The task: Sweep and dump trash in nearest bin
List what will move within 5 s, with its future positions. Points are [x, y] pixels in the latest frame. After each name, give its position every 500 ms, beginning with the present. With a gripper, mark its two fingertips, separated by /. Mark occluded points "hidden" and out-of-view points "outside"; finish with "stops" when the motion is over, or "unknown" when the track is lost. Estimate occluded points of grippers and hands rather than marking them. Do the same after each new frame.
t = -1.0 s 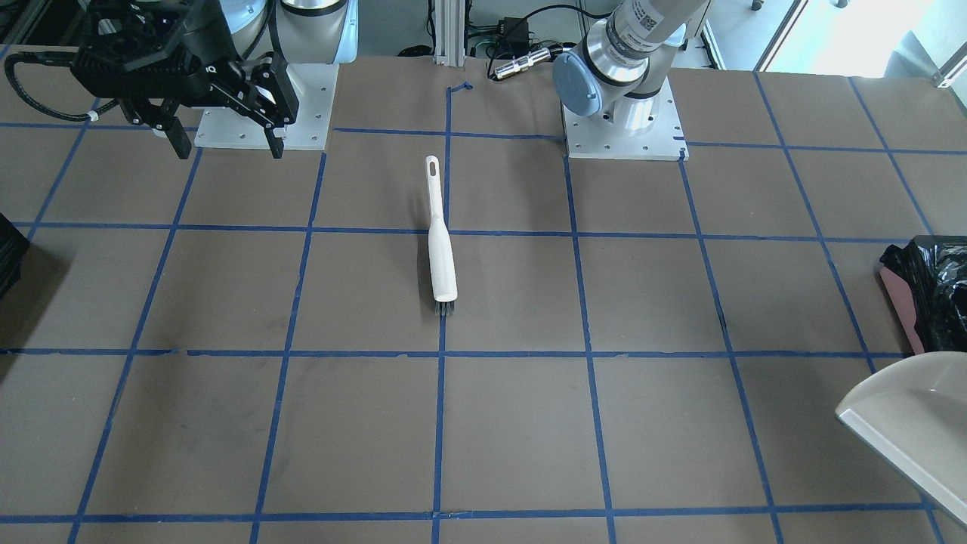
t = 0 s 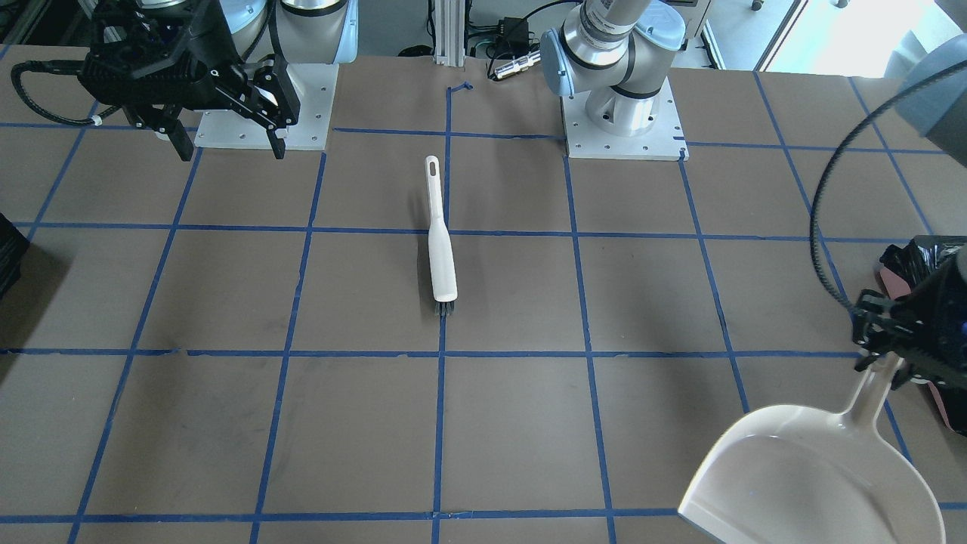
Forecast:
white dustpan: [819, 474] [706, 473] [592, 471] [522, 470] [490, 471] [458, 471] [440, 468] [434, 462] [429, 456] [423, 455] [420, 455]
robot's left gripper: [890, 383]/[861, 368] [740, 371]/[714, 360] [629, 365]/[606, 355] [544, 364]/[521, 358] [486, 375]/[464, 370] [473, 372]/[451, 369] [459, 359]/[438, 357] [454, 353]/[433, 351] [452, 350]/[430, 348] stops

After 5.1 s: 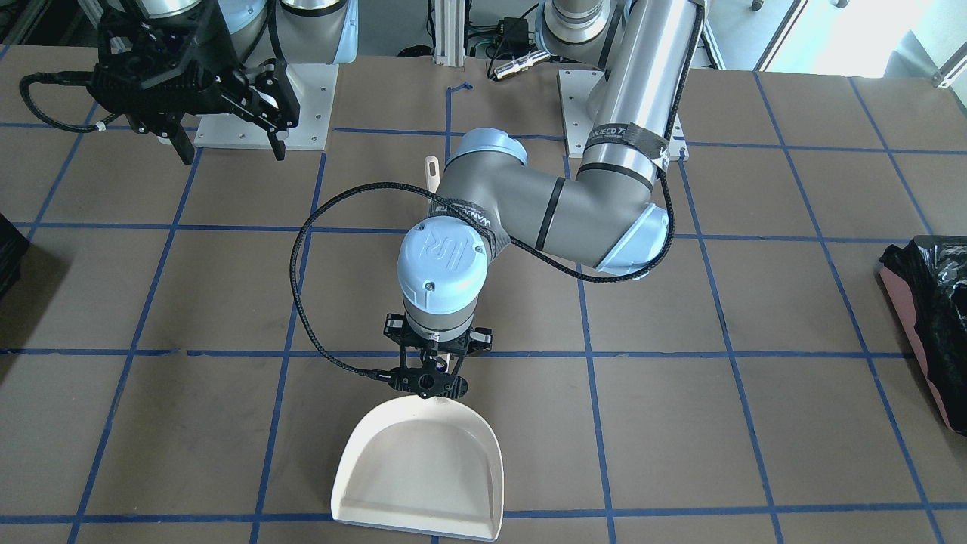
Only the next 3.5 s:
robot's left gripper: [449, 352]/[424, 348] [465, 357]/[409, 347] [552, 366]/[487, 361] [622, 342]/[551, 344] [696, 299]/[621, 304] [728, 258]/[656, 263] [703, 216]/[630, 220] [685, 214]/[611, 214]

